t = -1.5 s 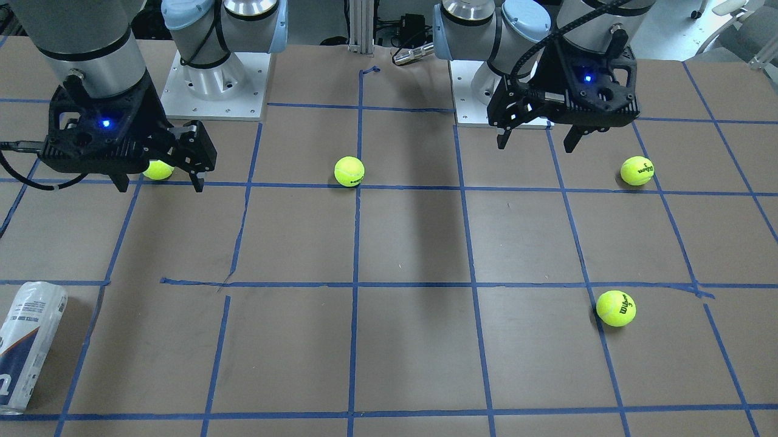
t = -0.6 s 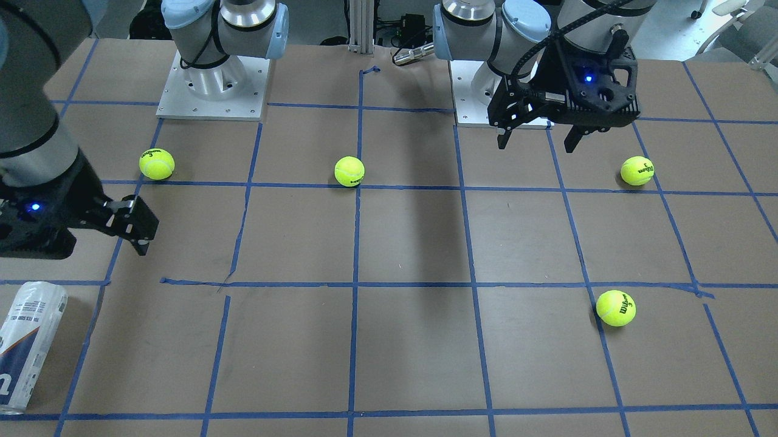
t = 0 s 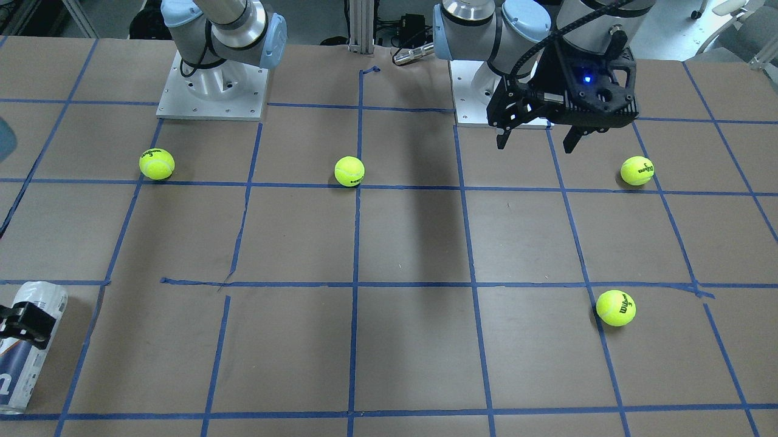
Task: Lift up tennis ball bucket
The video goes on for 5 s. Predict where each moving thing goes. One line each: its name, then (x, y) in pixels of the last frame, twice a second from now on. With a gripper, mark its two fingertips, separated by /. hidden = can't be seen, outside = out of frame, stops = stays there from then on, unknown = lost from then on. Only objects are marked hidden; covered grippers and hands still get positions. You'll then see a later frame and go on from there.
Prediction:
clear tennis ball can with white and blue label: (26, 347) (26, 347) (26, 347) (26, 347) (31, 347) (46, 345) (61, 344) (134, 338) (205, 325) (250, 312) (294, 299)
robot's right gripper: (48, 341)/outside (24, 384)/outside (35, 392)/outside (39, 397)/outside (36, 396)/outside (26, 396)/outside (80, 386)/(27, 402) (175, 367)/(129, 397) (260, 330)/(228, 368) (328, 288)/(315, 326) (357, 270)/(356, 306)

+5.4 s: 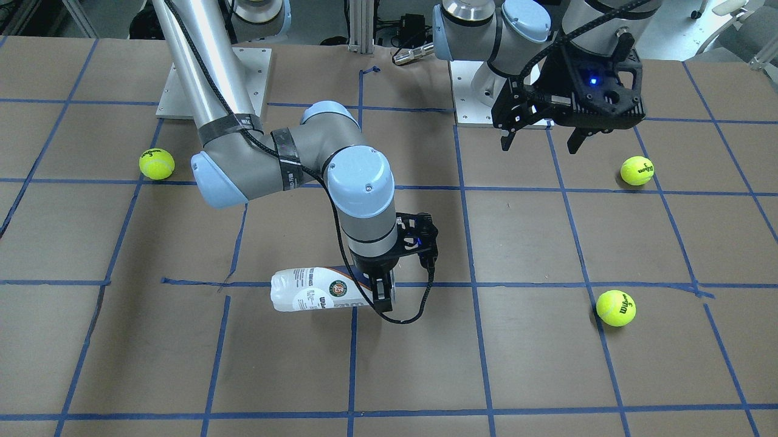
clear tennis ball can with white and blue label: (331, 289) (348, 284) (365, 279) (375, 277) (380, 278) (382, 278) (382, 278) (382, 278) (380, 278) (375, 278) (370, 279)
robot's left gripper: (567, 150)/(506, 148) (566, 150)/(506, 148) (567, 150)/(506, 148) (567, 150)/(506, 148) (567, 150)/(506, 148) (567, 156)/(508, 155) (544, 181)/(489, 179) (508, 237)/(461, 233) (466, 265)/(426, 260) (442, 281)/(408, 275) (421, 283)/(393, 277)
robot's right gripper: (380, 268)/(383, 302) (391, 270)/(394, 303) (403, 264)/(406, 297) (421, 250)/(422, 292) (412, 257)/(411, 300) (366, 279)/(353, 328) (296, 268)/(265, 322) (263, 188)/(221, 236) (220, 165)/(164, 207) (215, 151)/(153, 182) (196, 134)/(129, 148)

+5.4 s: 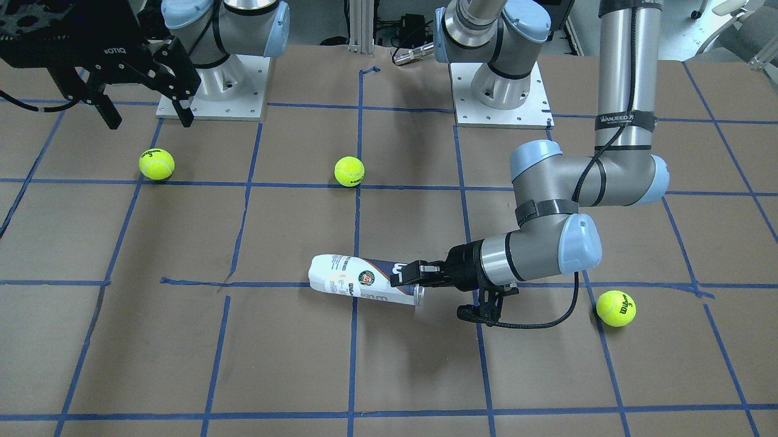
clear tennis ball can with white and blue label: (366, 279) (368, 275) (369, 272) (399, 287) (425, 310) (426, 325) (424, 327) (422, 329) (423, 331) (429, 332) (448, 333)
robot's left gripper: (403, 283)/(391, 282) (391, 277)/(390, 277) (392, 269)/(390, 269) (410, 274)/(408, 274) (421, 292)/(419, 292) (412, 311)/(410, 311) (416, 313)/(399, 313) (420, 309)/(387, 308) (419, 308)/(392, 306) (432, 311)/(406, 309) (451, 320)/(423, 317)
robot's right gripper: (190, 126)/(124, 128) (192, 120)/(129, 112) (210, 116)/(147, 111) (218, 114)/(153, 115) stops

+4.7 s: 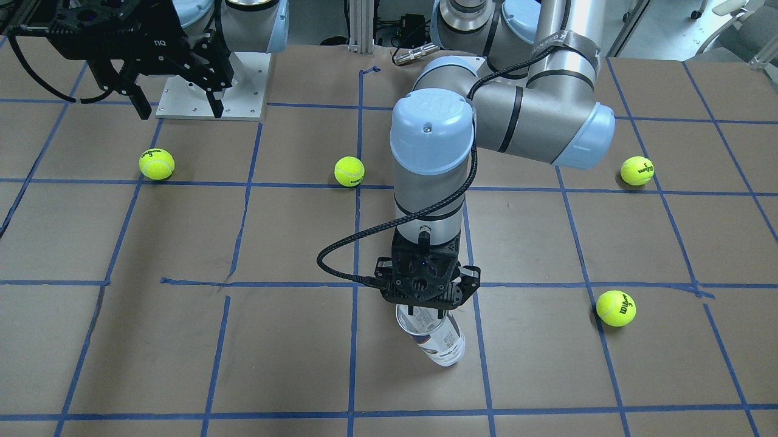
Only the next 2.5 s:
clear tennis ball can with white and blue label: (432, 333) (460, 333) stops
robot's left gripper: (439, 314)/(413, 311) (465, 327)/(434, 324) (479, 322)/(437, 319) (485, 313)/(438, 310) (490, 255)/(427, 250) (491, 186)/(432, 181)

